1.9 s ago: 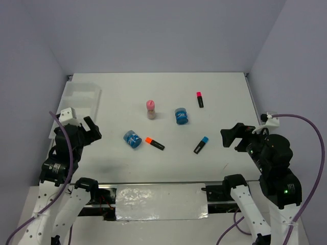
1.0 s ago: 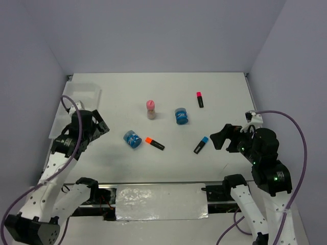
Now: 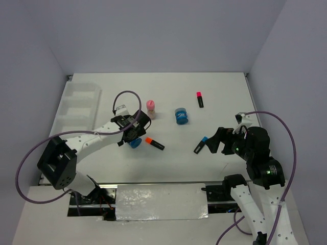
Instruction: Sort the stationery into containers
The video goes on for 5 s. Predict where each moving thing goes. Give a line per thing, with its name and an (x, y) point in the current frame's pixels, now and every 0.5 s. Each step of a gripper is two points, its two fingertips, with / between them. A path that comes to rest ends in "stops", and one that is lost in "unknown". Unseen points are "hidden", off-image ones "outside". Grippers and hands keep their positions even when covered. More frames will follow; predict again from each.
blue jar with patterned lid: (133, 139) (132, 140) (138, 144) (144, 148) (144, 149) (142, 149) (139, 145) (136, 133) (113, 130) (89, 126) (81, 122)
robot's left gripper: (122, 140)/(138, 132) (124, 143)/(136, 136) (124, 141)/(137, 136) (141, 139)/(150, 150) (143, 144)/(150, 157) (144, 143)/(151, 157) (142, 143)/(150, 157) (122, 134)/(137, 142) (83, 122)/(105, 119) (73, 105)/(95, 100) (77, 115)/(97, 114)
robot's right gripper: (206, 141)/(222, 140) (204, 140)/(220, 139) (198, 136)/(211, 135) (155, 132)/(168, 128) (143, 136)/(160, 134) (138, 147)/(153, 143) (138, 148)/(150, 144) (136, 135)/(149, 129) (129, 125)/(141, 120) (86, 124)/(97, 119) (75, 124)/(84, 118)

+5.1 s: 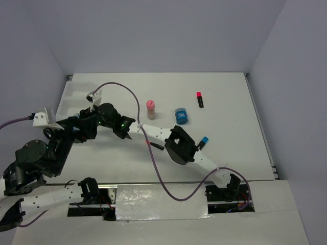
blue jar with patterned lid: (79, 121) (80, 118) (80, 121) hidden hidden (78, 131) hidden hidden hidden hidden (78, 131)
robot's left gripper: (78, 116)/(98, 115) (78, 116)/(98, 114) (75, 116)/(94, 114) (70, 118)/(89, 115) (67, 119)/(86, 115) (60, 121)/(78, 115) (71, 117)/(91, 111) (105, 118)/(124, 115) (96, 128)/(115, 127) (95, 131)/(114, 130) (109, 128)/(128, 128)
robot's right gripper: (74, 124)/(84, 118) (76, 121)/(86, 116) (76, 121)/(86, 119) (79, 126)/(90, 125) (77, 128)/(89, 126) (73, 125)/(87, 121) (105, 112)/(121, 107) (168, 111)/(185, 110) (173, 116)/(189, 113) (176, 119)/(186, 117) (178, 124)/(189, 122)

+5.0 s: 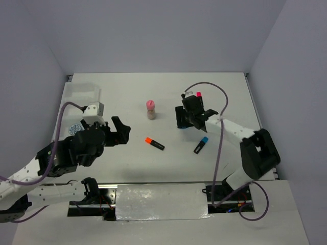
blue jar with patterned lid: (183, 121) (173, 122) (173, 127) (173, 128) (173, 126) (149, 117) hidden hidden hidden hidden (62, 121)
robot's left gripper: (111, 128)/(130, 127) (141, 116)/(158, 115) (160, 121)/(177, 123) (157, 122)/(174, 124) (165, 123)/(177, 126) (139, 113)/(154, 113) (59, 117)/(70, 107) (47, 129)/(55, 118) (50, 125)/(58, 114) (50, 122)/(59, 111) (50, 122)/(59, 112)
robot's right gripper: (178, 123)/(189, 121) (170, 130)/(180, 120) (168, 138)/(176, 126) (169, 139)/(177, 126) (169, 136)/(176, 123) (168, 136)/(179, 119) (168, 145)/(178, 128) (166, 154)/(174, 138) (166, 157)/(173, 140) (165, 160)/(171, 143) (168, 163)/(173, 144)

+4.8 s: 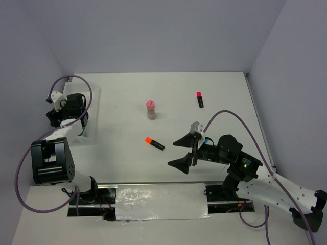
robot's left gripper: (51, 124)/(60, 114) (49, 122)/(59, 112) (51, 124)/(60, 115) (54, 124)/(63, 115) (54, 124)/(64, 116) (55, 124)/(65, 115) (54, 122)/(64, 114) (56, 120)/(68, 113) (56, 121)/(67, 114) (55, 123)/(69, 114) (53, 119)/(66, 109)

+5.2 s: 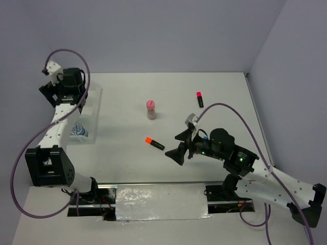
orange-capped highlighter: (155, 143) (155, 143) (155, 143) (154, 143) (151, 144) (143, 128) (137, 128) (133, 128) (119, 110) (87, 81) (82, 84)
robot's left gripper: (47, 99)/(62, 87) (56, 120)/(74, 108) (78, 132)/(95, 126) (79, 131)/(95, 125) (89, 129)/(104, 124) (116, 123)/(122, 119) (131, 124)/(137, 122) (134, 122)/(135, 122) (115, 103)/(118, 101) (80, 78)/(82, 75) (76, 81)/(78, 79)
robot's right gripper: (165, 153)/(174, 138) (160, 147)/(172, 135) (157, 147)/(163, 139) (157, 147)/(160, 142) (153, 151)/(156, 147) (145, 135)/(149, 131) (136, 134)/(141, 130) (135, 136)/(140, 132) (160, 133)/(175, 124) (190, 137)/(203, 128) (190, 142)/(203, 132)

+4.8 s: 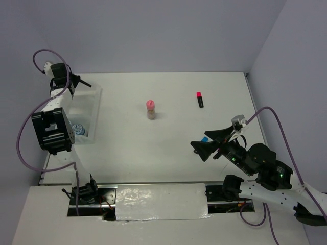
orange-capped highlighter: (82, 81) (83, 89) (83, 94) stops
blue-capped highlighter: (201, 145) hidden (201, 145) (201, 145) (201, 145) (197, 145) (165, 136) (144, 134) (131, 132) (122, 122) (97, 96)
robot's left gripper: (76, 79)/(77, 76) (71, 86)/(76, 76) (63, 75)/(70, 60) (83, 97)/(98, 88) (88, 123)/(104, 117) (89, 128)/(105, 122) (103, 118)/(117, 115) (117, 119)/(125, 118) (122, 121)/(125, 120) (120, 117)/(122, 116) (89, 90)/(90, 87)
robot's right gripper: (191, 141)/(204, 131) (188, 143)/(203, 133) (180, 134)/(198, 131) (184, 133)/(201, 137) (190, 141)/(205, 148) (198, 146)/(201, 148) (166, 139)/(171, 137) (142, 142)/(146, 137) (127, 135)/(131, 129) (122, 137)/(135, 119) (159, 134)/(177, 120)

